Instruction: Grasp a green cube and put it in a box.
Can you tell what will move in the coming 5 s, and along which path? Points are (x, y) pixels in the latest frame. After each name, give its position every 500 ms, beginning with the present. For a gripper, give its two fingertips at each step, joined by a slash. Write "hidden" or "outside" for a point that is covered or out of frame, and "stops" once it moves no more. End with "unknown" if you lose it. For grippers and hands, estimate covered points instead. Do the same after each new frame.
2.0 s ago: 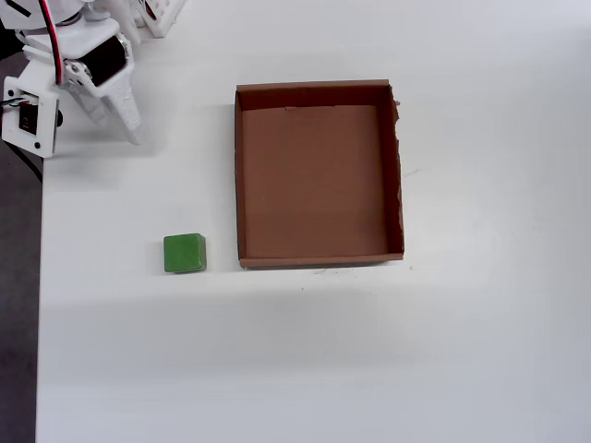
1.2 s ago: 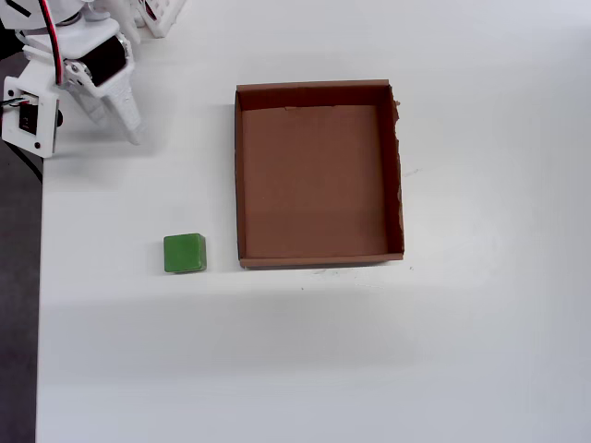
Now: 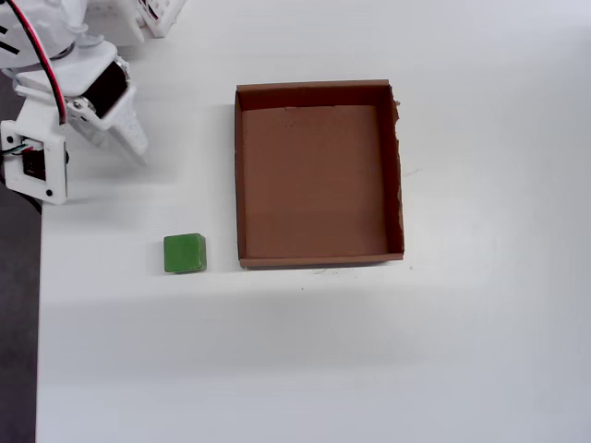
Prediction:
green cube: (185, 253) (185, 253) (185, 253) (185, 253) (185, 253) (185, 253) (185, 253) (185, 253) (190, 243) (244, 204) hidden
gripper: (110, 150)/(117, 154) (107, 179)/(120, 185) (124, 239)/(139, 243) (146, 261)/(162, 263) (163, 259)/(179, 261) (170, 255)/(184, 256) (171, 253)/(177, 254) (171, 254)/(172, 255) (173, 246)/(174, 246) (213, 212)/(214, 212) (266, 185)/(267, 185)

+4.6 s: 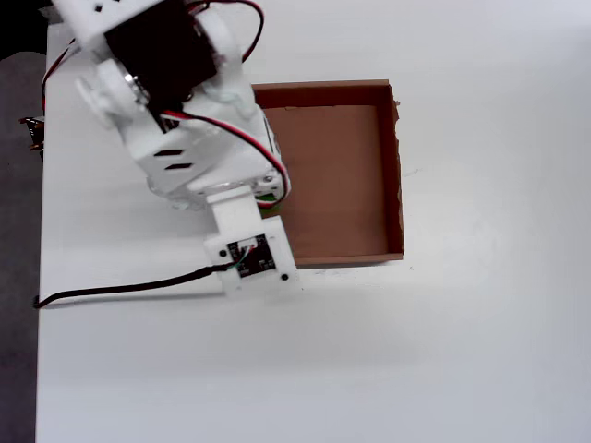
green cube: (257, 195) hidden hidden hidden hidden (308, 175) stops
gripper: (228, 203)/(228, 203) (271, 184)/(272, 184) (285, 181)/(286, 181) (284, 180)/(284, 180) (280, 184)/(288, 183) (158, 175)/(168, 178) (111, 86)/(118, 92) (115, 111)/(121, 117) stops

